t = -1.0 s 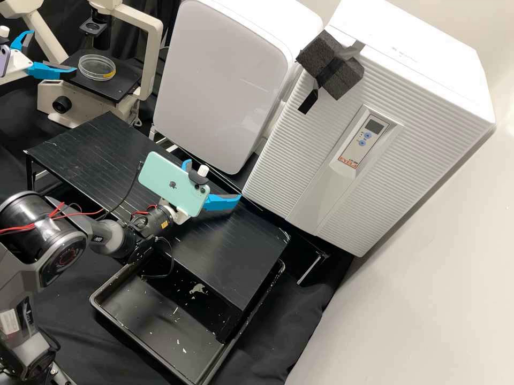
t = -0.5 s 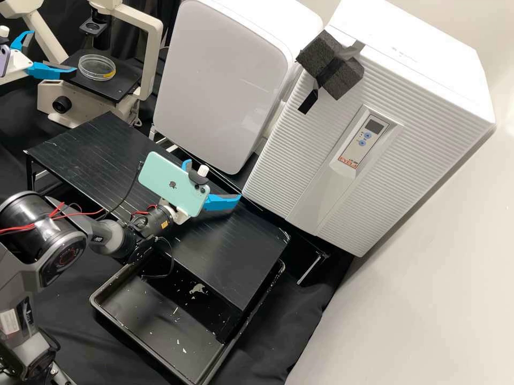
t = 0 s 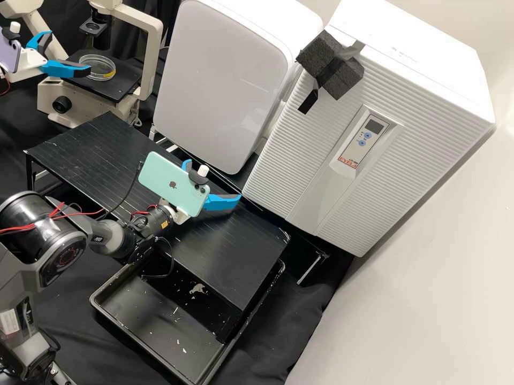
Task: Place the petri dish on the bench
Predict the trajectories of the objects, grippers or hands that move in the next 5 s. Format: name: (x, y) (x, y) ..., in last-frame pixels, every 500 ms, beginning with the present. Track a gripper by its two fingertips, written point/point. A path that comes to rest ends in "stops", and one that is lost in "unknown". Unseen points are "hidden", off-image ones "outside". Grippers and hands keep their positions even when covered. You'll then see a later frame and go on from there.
clear petri dish: (97, 67) (97, 67) (97, 67) (97, 67) (97, 65) (96, 64) (93, 66) (86, 78) (89, 100) (112, 123) (138, 162)
left gripper: (52, 31)/(92, 67) (73, 38)/(108, 75) (74, 45)/(109, 81) (78, 45)/(114, 79) (79, 45)/(113, 75) (82, 46)/(111, 72) (82, 50)/(107, 74) (76, 61)/(98, 87) (83, 81)/(96, 110) (111, 102)/(114, 135) (144, 143)/(135, 177)

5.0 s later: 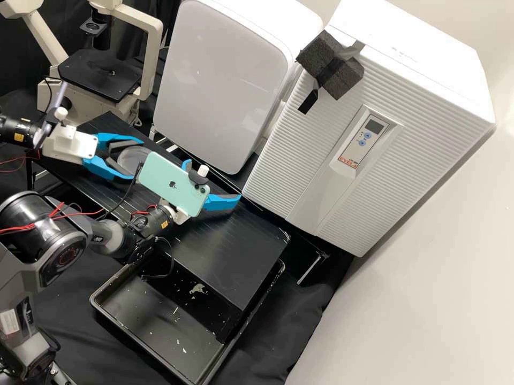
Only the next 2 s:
clear petri dish: (138, 162) (152, 191) stops
left gripper: (144, 143)/(135, 177) (156, 165)/(145, 202) (154, 160)/(143, 200) (152, 154)/(140, 198) (151, 150)/(138, 197)

